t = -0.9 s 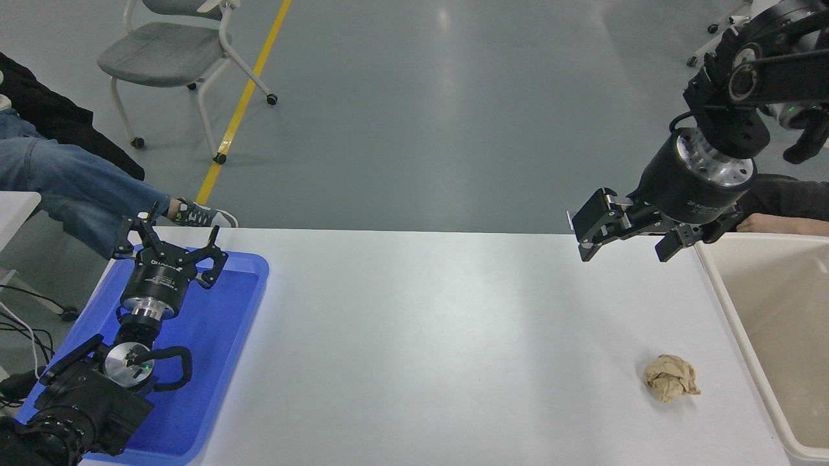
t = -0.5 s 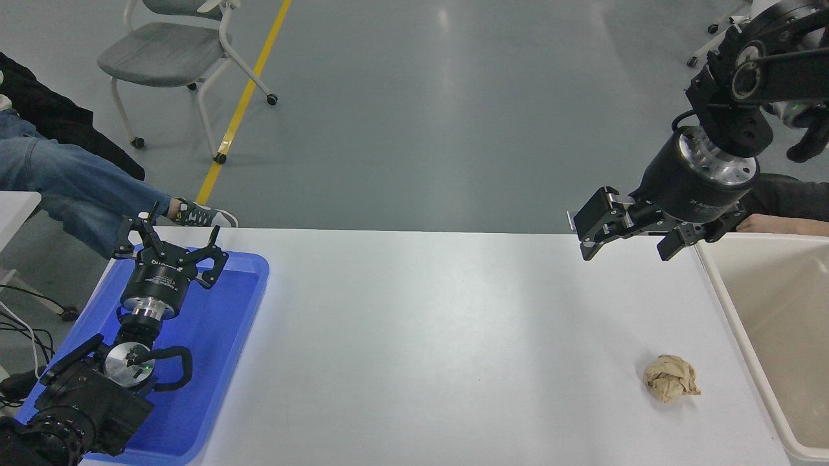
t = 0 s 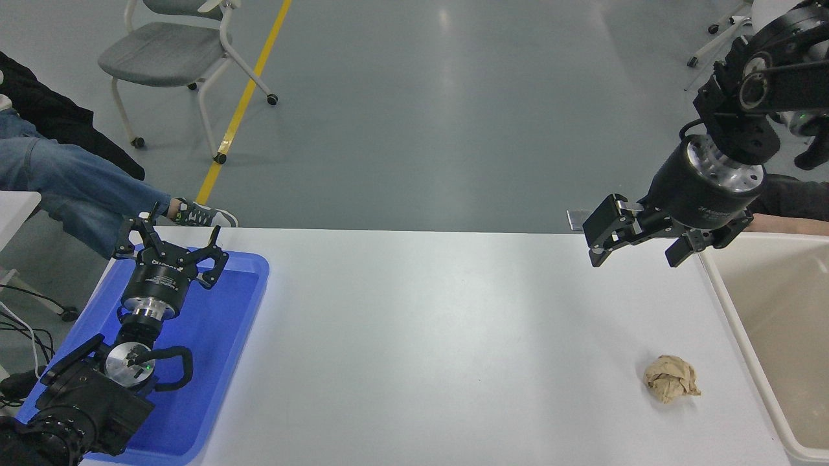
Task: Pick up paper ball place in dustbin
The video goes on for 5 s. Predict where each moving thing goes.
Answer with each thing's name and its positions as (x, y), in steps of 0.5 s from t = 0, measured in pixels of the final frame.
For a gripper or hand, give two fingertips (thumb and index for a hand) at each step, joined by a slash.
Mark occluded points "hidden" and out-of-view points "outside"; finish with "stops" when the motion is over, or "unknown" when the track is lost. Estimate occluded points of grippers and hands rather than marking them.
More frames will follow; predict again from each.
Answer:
crumpled brown paper ball: (671, 378) (671, 378) (671, 378) (671, 378) (670, 378) (667, 377) (678, 365) (714, 325) (750, 267) (769, 251) hidden
robot's right gripper: (597, 262)/(668, 263) (655, 297)/(722, 298) (669, 337)/(729, 336) (650, 366)/(705, 364) (643, 379)/(695, 376) (642, 379)/(678, 377) (660, 377)/(666, 376) (704, 338)/(706, 338) (744, 275)/(747, 274) (758, 257)/(761, 256) outside

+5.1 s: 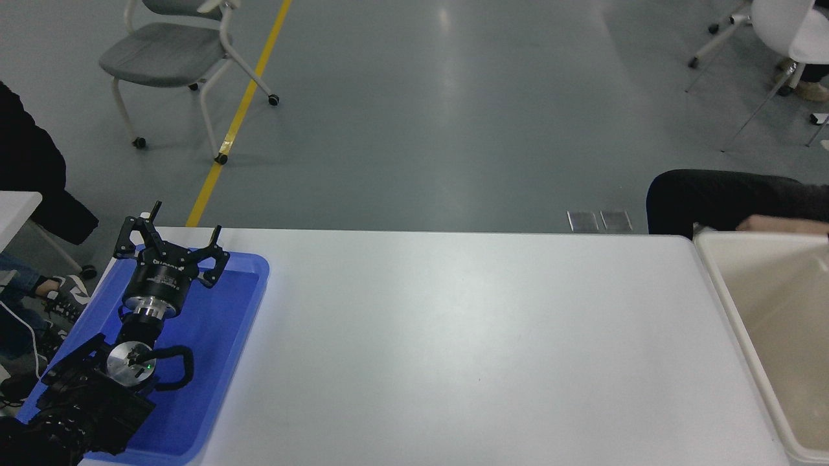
crumpled brown paper ball: hidden (828, 303) (795, 332) (784, 340) hidden hidden hidden hidden hidden hidden hidden
silver foil tray: hidden hidden hidden hidden hidden hidden (811, 227) (744, 180) (714, 168) stops
human hand on the left: (753, 229)/(737, 232) (750, 229)/(734, 232) (773, 228)/(761, 229) (780, 157)/(772, 155) (754, 207)/(746, 203) (751, 205)/(744, 201) (796, 210)/(781, 212) (752, 170)/(741, 181) (731, 165)/(716, 181) (732, 167)/(709, 187) (732, 169)/(708, 188)
robot's right gripper: outside outside (785, 331)/(809, 333) (755, 330)/(818, 340) (740, 309)/(798, 327) (706, 217)/(734, 256) (657, 156)/(644, 205) (635, 144)/(596, 186) (617, 187)/(575, 222) (617, 207)/(575, 241) (611, 208)/(570, 242)

